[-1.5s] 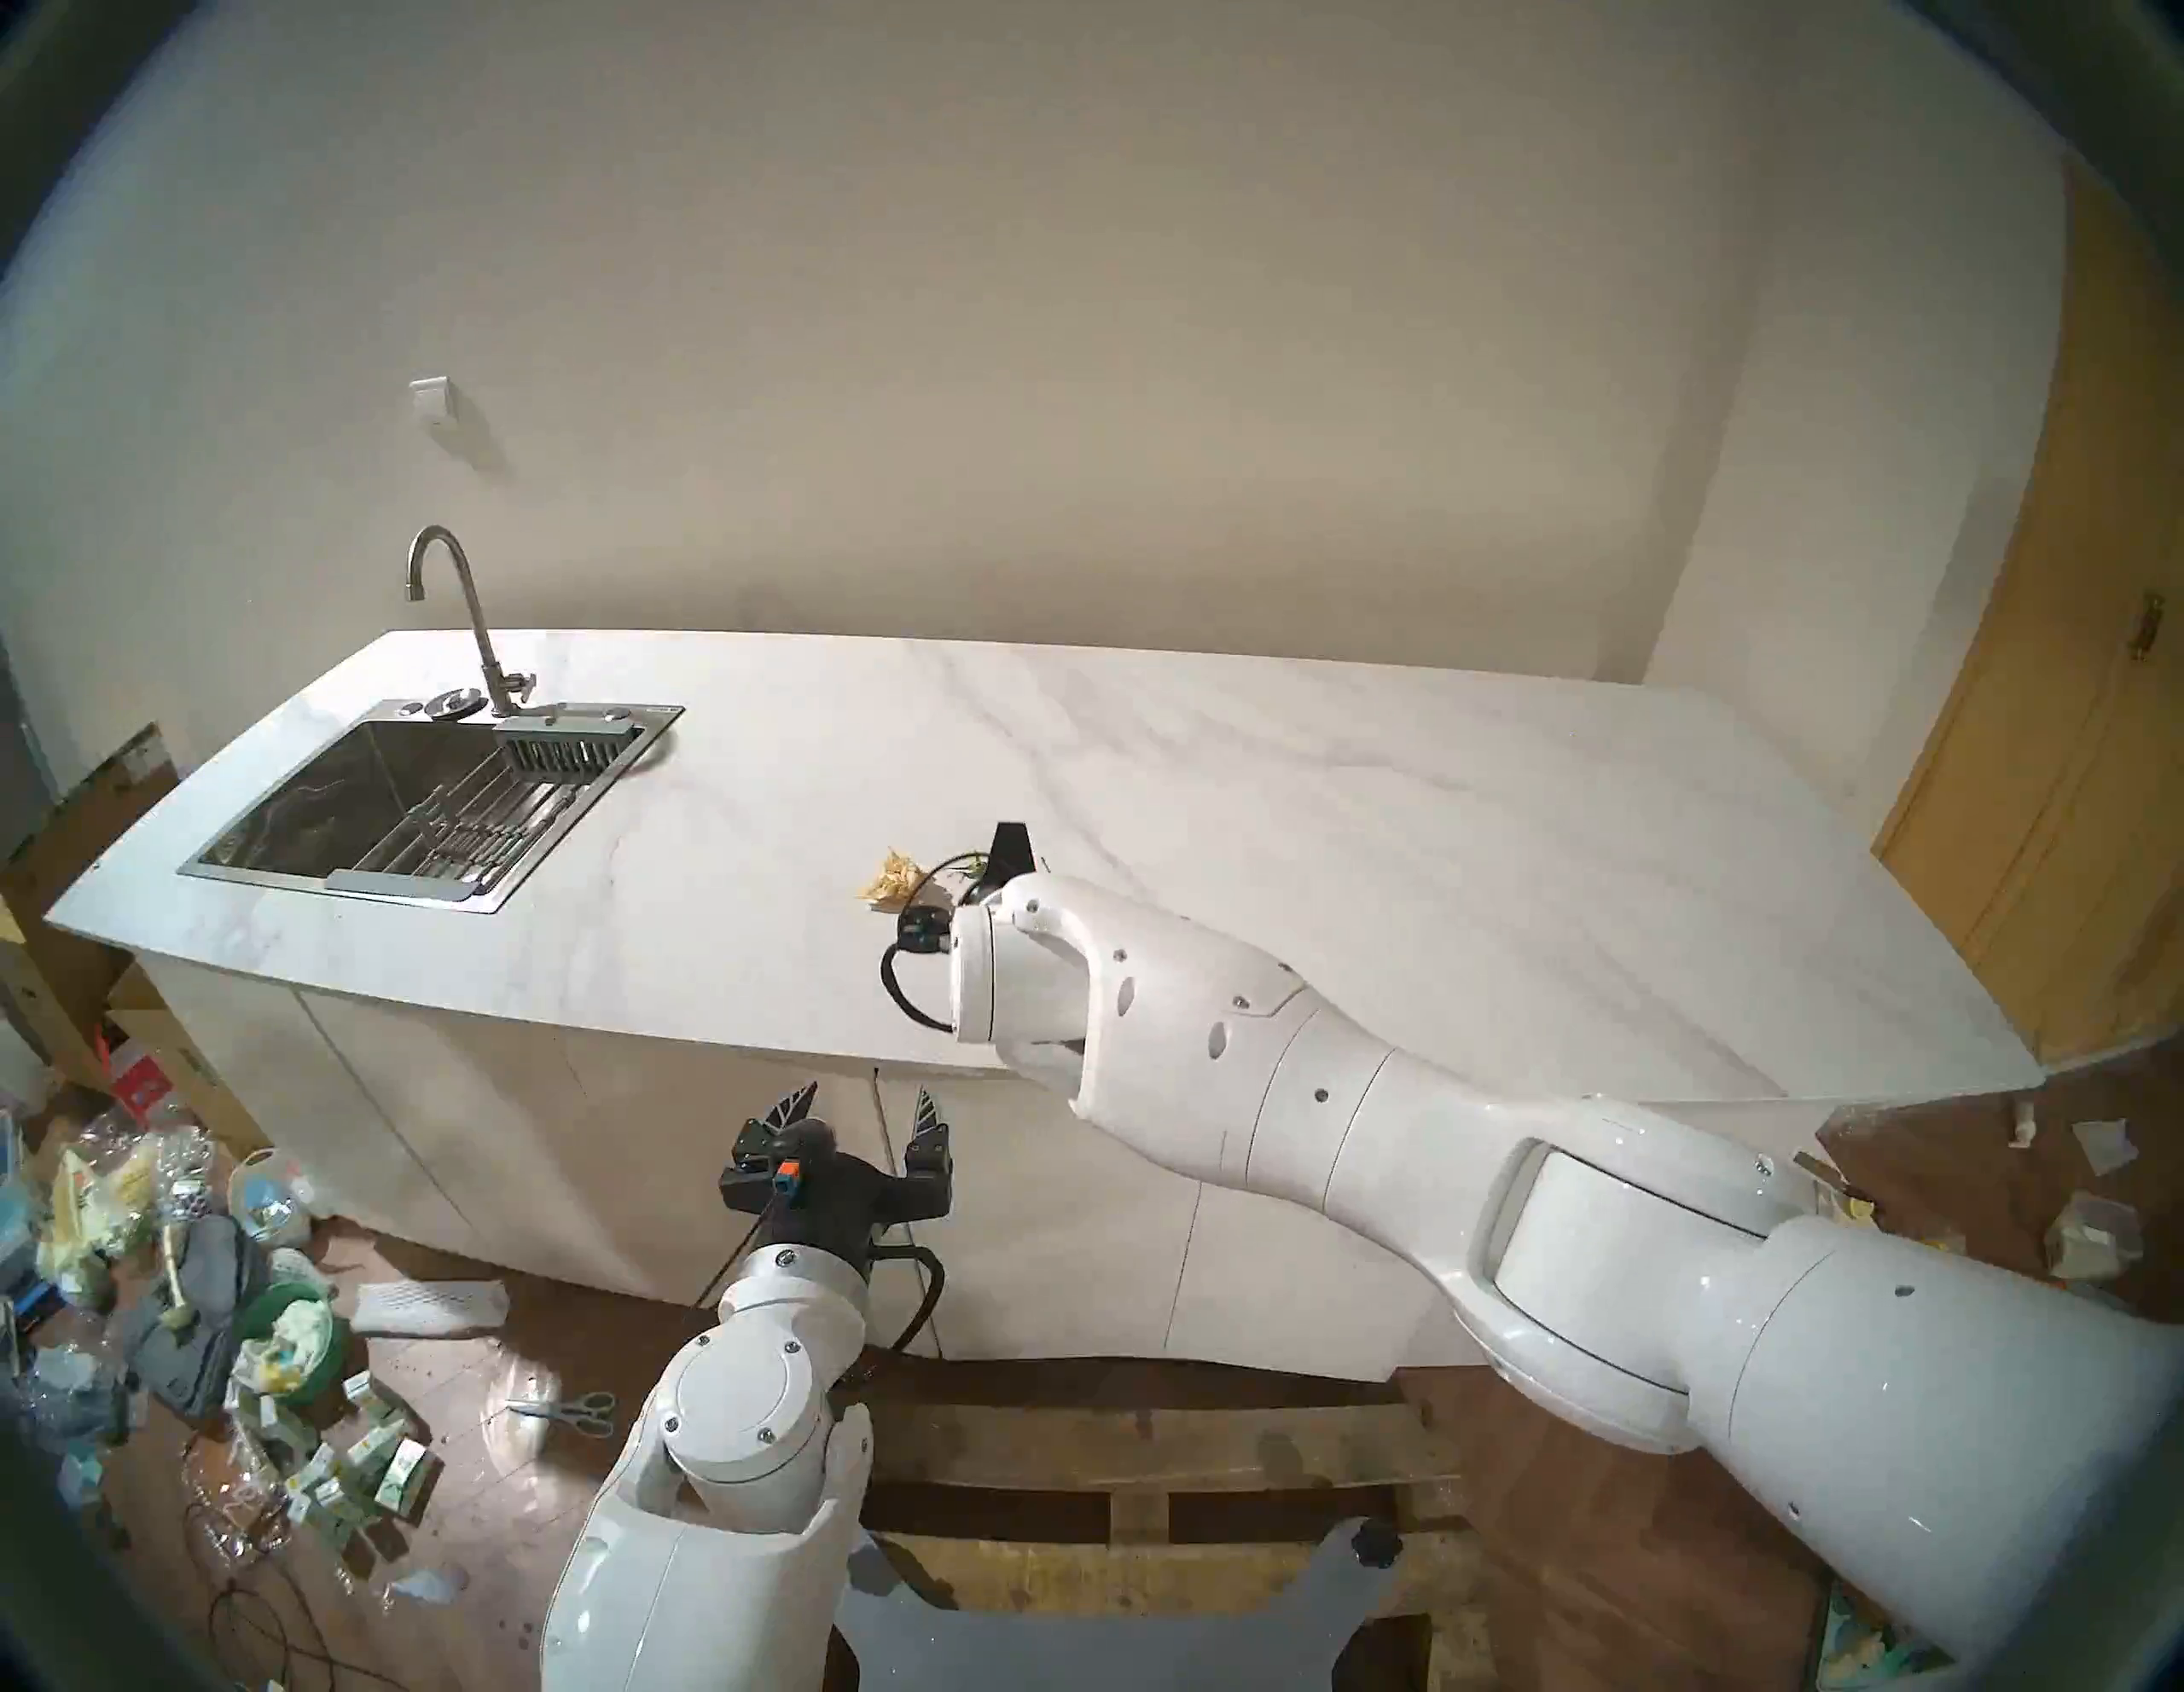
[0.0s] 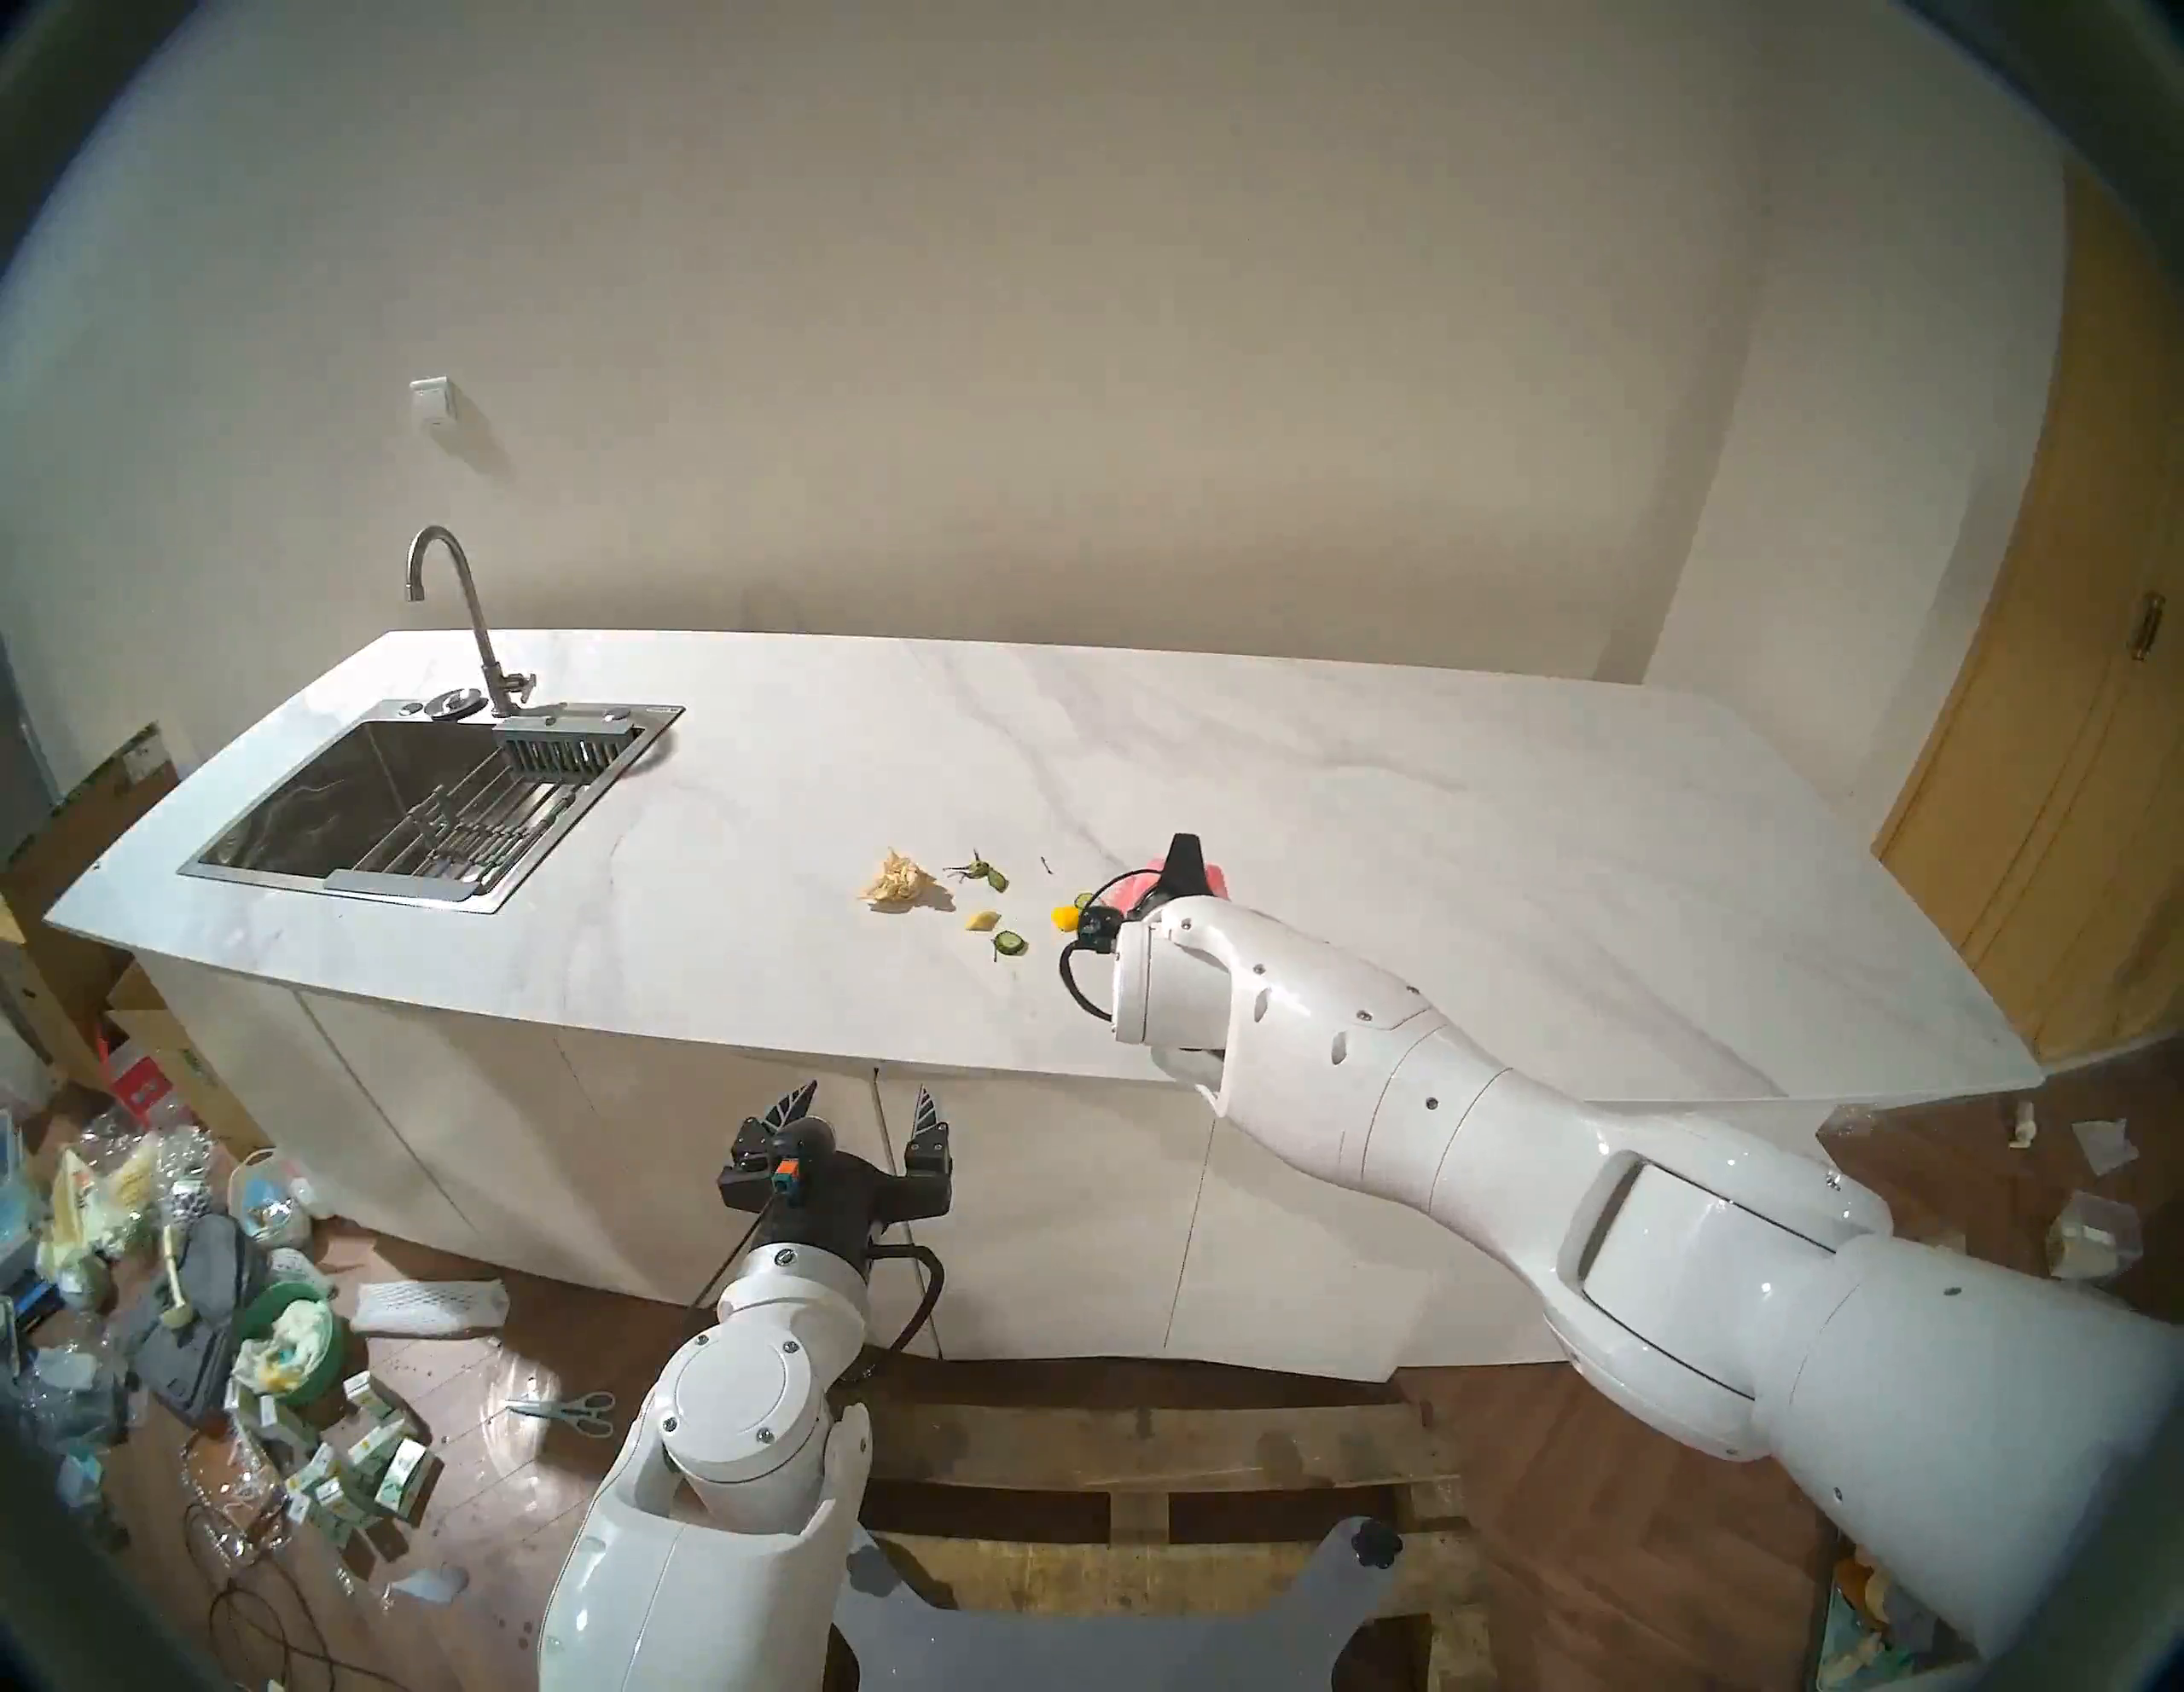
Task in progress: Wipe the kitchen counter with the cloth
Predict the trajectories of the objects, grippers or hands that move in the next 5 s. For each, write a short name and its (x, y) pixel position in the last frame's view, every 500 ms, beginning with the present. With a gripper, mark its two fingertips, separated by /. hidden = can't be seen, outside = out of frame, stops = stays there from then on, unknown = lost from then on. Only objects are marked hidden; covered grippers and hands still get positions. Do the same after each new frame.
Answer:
pink cloth: (1181, 914) (1109, 931) (1044, 931) hidden (1181, 829) (1169, 857) (1136, 895) (1051, 901) (983, 901) hidden (1078, 819)
yellow-orange peel: (1068, 918) hidden hidden hidden (1024, 925) hidden hidden hidden hidden hidden hidden
light cucumber slice: hidden hidden hidden hidden (1020, 897) hidden hidden hidden hidden hidden (955, 914)
green leafy scrap: (979, 873) (979, 873) (979, 873) hidden (979, 873) (979, 873) (975, 874) (959, 877) hidden (935, 890) (935, 890)
robot's right gripper: (1168, 906)/(1167, 910) (1051, 936)/(1051, 939) (984, 931)/(984, 935) (1005, 826)/(1004, 829) (1103, 753)/(1103, 756) (1148, 845)/(1148, 848) (1078, 893)/(1078, 896) (975, 900)/(975, 903) (933, 881)/(933, 885) (1008, 807)/(1008, 810) (1031, 761)/(1031, 764)

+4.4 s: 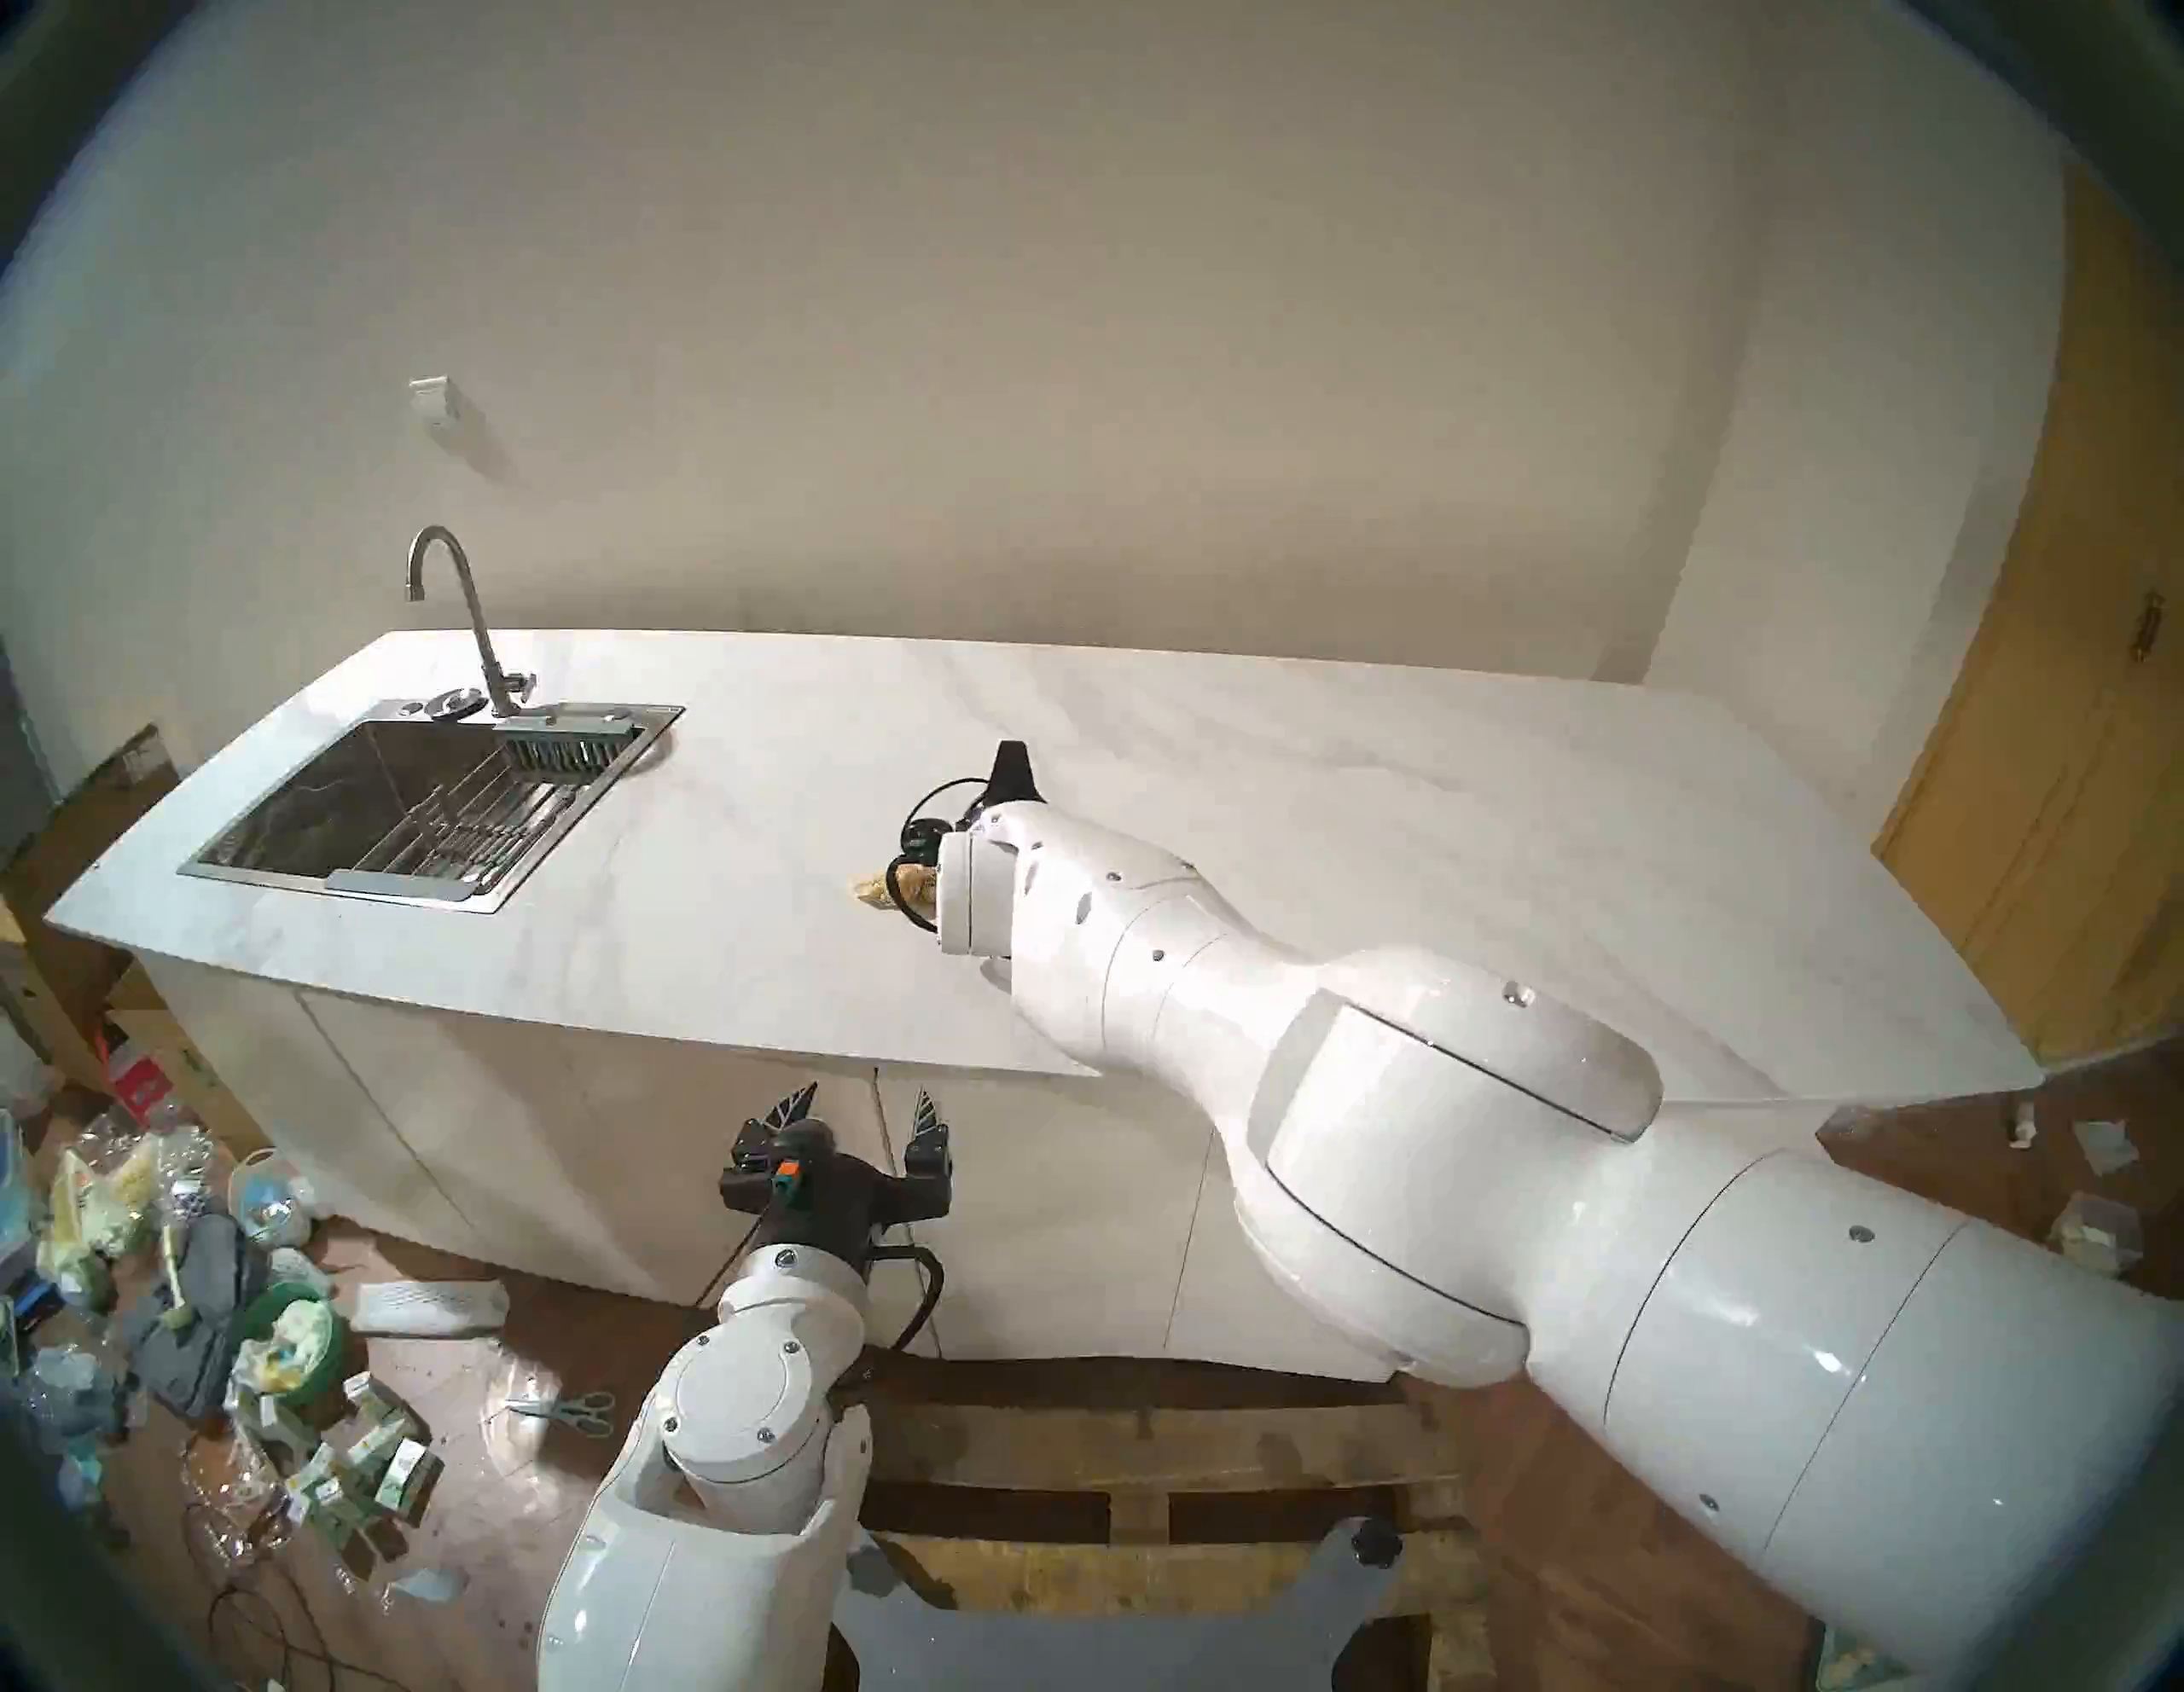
pink cloth: hidden (1068, 819) (1116, 819) (1176, 832) (1211, 839) hidden (1315, 886) (1324, 897) (1338, 897) (1344, 911) (1324, 972)
robot's right gripper: (995, 817)/(995, 821) (1023, 764)/(1023, 767) (1074, 764)/(1074, 767) (1121, 772)/(1121, 775) (1220, 780)/(1219, 783) (1304, 794)/(1303, 796) (1308, 843)/(1306, 846) (1348, 842)/(1299, 910) (1409, 834)/(1356, 902) (1436, 815)/(1369, 874) (1379, 932)/(1317, 983)

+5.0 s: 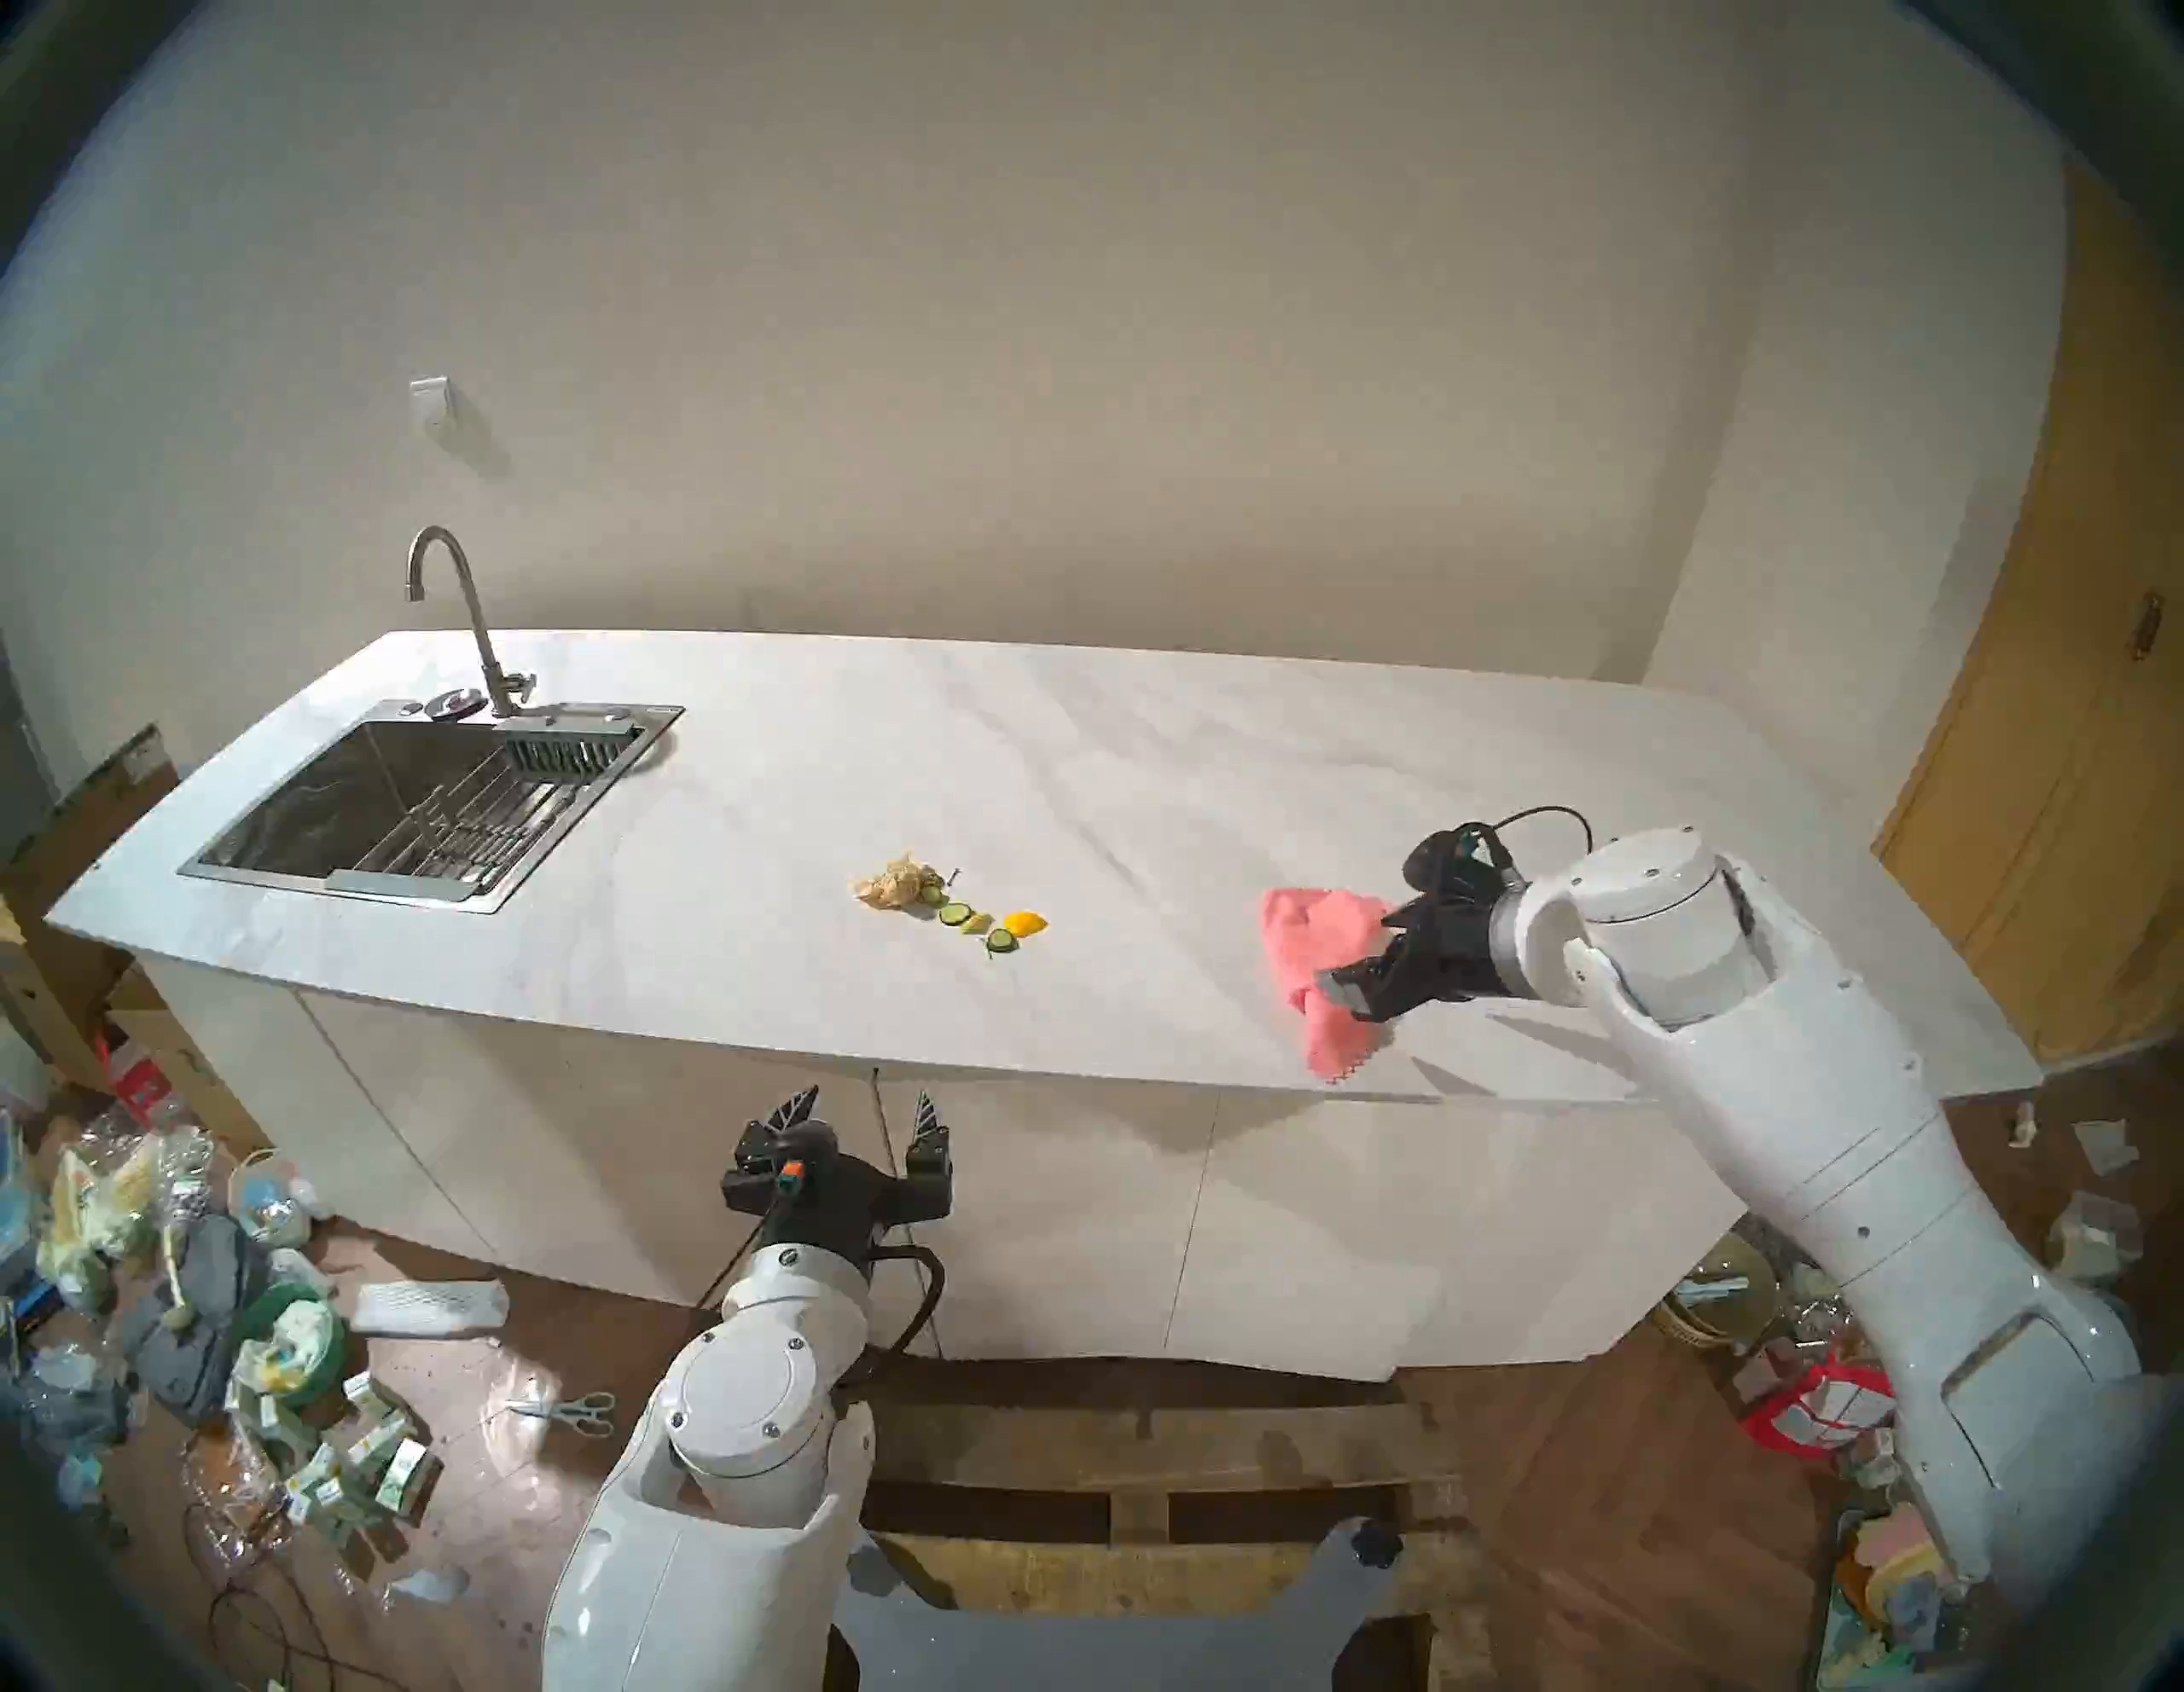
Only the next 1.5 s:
robot's right gripper: (1379, 932)/(1317, 983) (1440, 881)/(1374, 913) (1456, 854)/(1375, 876) (1461, 843)/(1374, 859)

